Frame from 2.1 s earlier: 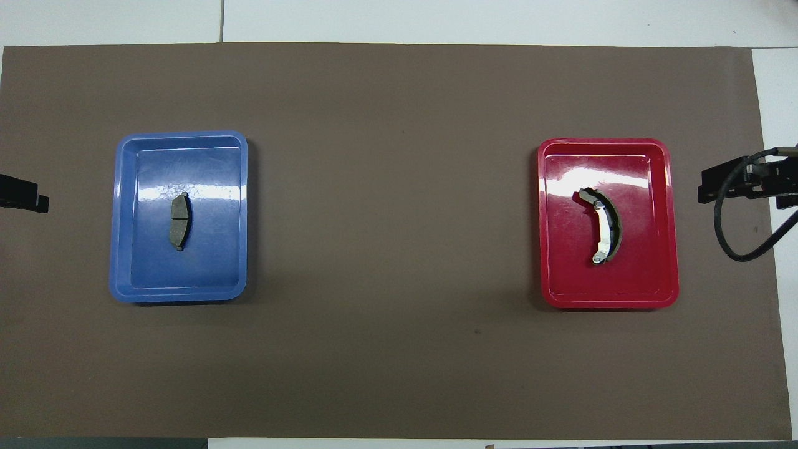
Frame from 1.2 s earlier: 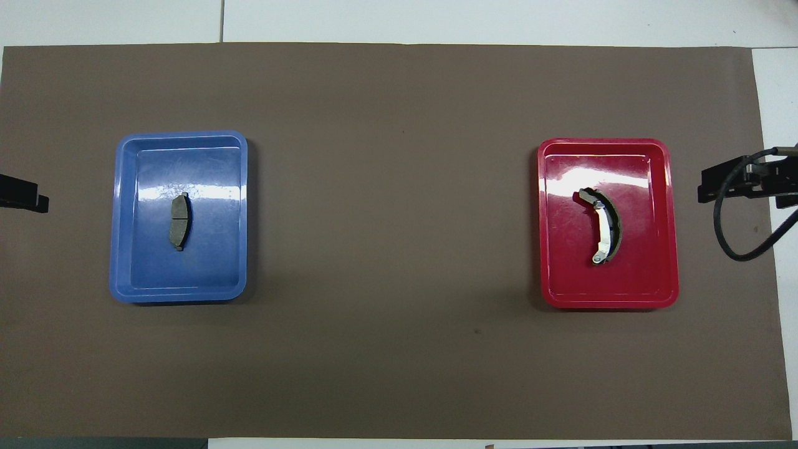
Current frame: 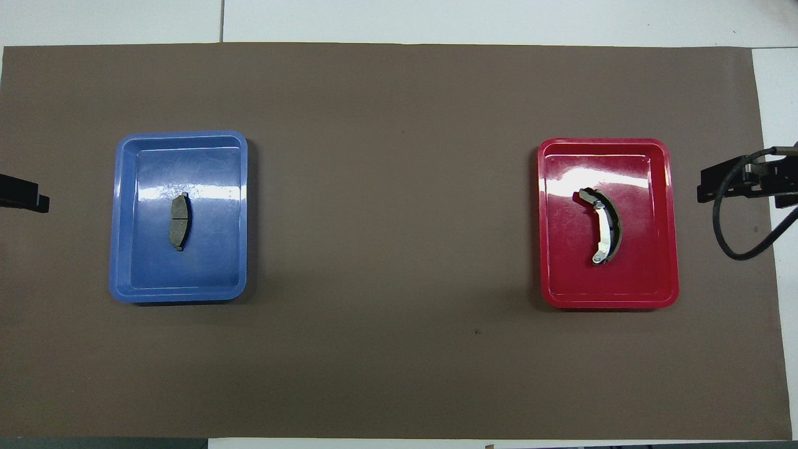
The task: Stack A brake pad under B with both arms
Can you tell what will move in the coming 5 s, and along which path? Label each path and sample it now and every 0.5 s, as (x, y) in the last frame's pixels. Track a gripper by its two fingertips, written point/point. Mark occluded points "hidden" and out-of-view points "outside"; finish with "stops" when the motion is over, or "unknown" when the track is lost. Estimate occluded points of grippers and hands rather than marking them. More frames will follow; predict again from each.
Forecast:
small grey brake pad: (180, 221) (180, 221) (180, 221) (180, 221) (180, 221) (180, 218) (202, 206) (298, 200) (358, 201) hidden (383, 213)
curved brake shoe: (603, 224) (603, 224) (603, 224) (603, 224) (603, 224) (602, 225) (603, 226) (621, 211) (605, 205) (549, 210) (500, 211)
robot's left gripper: (39, 203)/outside (89, 208)/(32, 211) (154, 225)/(106, 224) (186, 222)/(142, 220) (191, 223)/(157, 221) (185, 219)/(167, 218) (211, 206)/(191, 206) (311, 190)/(292, 192) (382, 207)/(364, 207) (393, 209)/(367, 209) (329, 192)/(281, 200)
robot's right gripper: (777, 199)/(703, 194) (725, 197)/(662, 193) (654, 211)/(605, 211) (633, 220)/(588, 222) (626, 224)/(583, 226) (617, 225)/(590, 228) (616, 227)/(596, 229) (643, 211)/(621, 213) (623, 204)/(600, 207) (565, 208)/(542, 212) (523, 214)/(500, 217)

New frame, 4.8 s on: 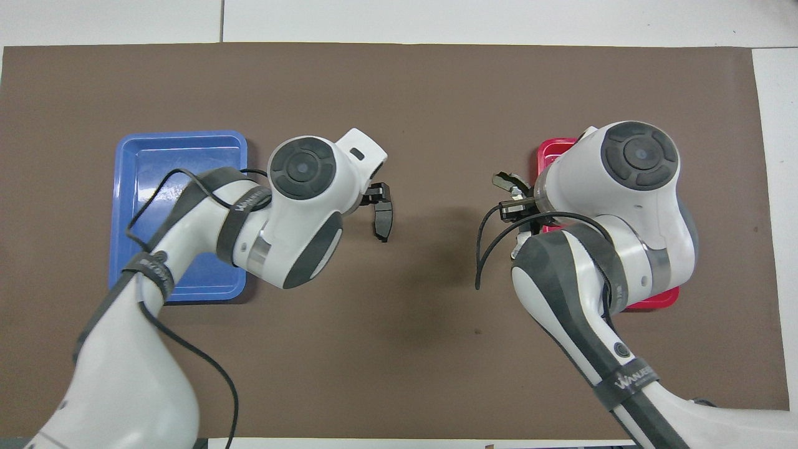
curved brake shoe: (522, 213) (454, 210) (401, 213) hidden hidden hidden (389, 220) stops
robot's left gripper: (371, 196)/(326, 200) (230, 178)/(179, 189) (96, 185)/(37, 195) (16, 194)/outside (18, 205)/outside stops
robot's right gripper: (541, 213)/(518, 216) (465, 208)/(443, 209) (416, 215)/(396, 217) (410, 221)/(390, 219) (409, 222)/(389, 221) (407, 221)/(387, 221) (405, 220)/(386, 220) (404, 221)/(385, 221) (414, 220)/(373, 220) (421, 204)/(376, 202) (500, 169)/(450, 163)

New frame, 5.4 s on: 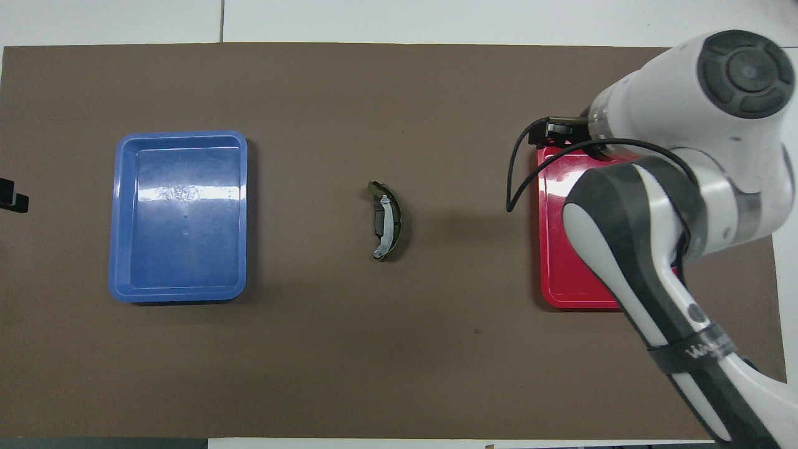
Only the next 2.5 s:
robot's right gripper: (602, 149)/(545, 143) (749, 179)/(681, 171) (773, 206)/(699, 199) (771, 203)/(697, 198) (783, 204)/(707, 202) (779, 203)/(704, 201)

